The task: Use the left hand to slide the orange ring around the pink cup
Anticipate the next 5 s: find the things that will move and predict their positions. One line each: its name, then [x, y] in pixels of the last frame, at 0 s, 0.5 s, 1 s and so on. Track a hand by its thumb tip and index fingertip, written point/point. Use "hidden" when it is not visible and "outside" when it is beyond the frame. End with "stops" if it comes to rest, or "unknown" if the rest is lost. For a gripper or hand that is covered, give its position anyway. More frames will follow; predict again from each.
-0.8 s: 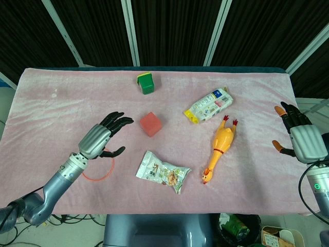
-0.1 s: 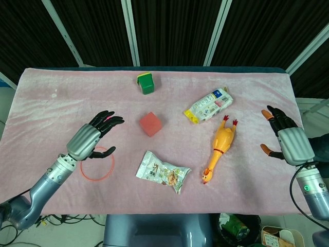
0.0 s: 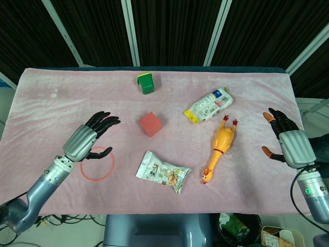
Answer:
left robot hand: [112, 148]/[120, 121] [80, 163]/[87, 141] [69, 178]/[75, 162] [77, 182]/[82, 172] [84, 181]/[88, 173] [87, 182]/[90, 175] [88, 183]/[91, 178] [89, 181]/[90, 179] [89, 181]/[90, 178] stops
right robot hand: [263, 147]/[264, 113] [271, 171]/[276, 138] [273, 179]/[280, 148] [273, 179]/[279, 147] [274, 178]/[280, 147] stops

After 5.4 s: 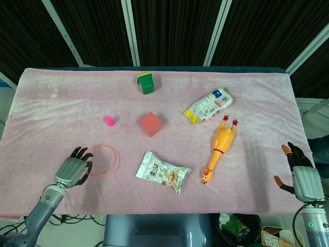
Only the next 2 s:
orange ring: [101, 161] [108, 133] [114, 109] [107, 110] [109, 122]
left robot hand: [87, 174]/[88, 172] [95, 144]/[95, 142] [100, 118]/[101, 116] [97, 122]/[98, 114] [99, 141]/[104, 112]

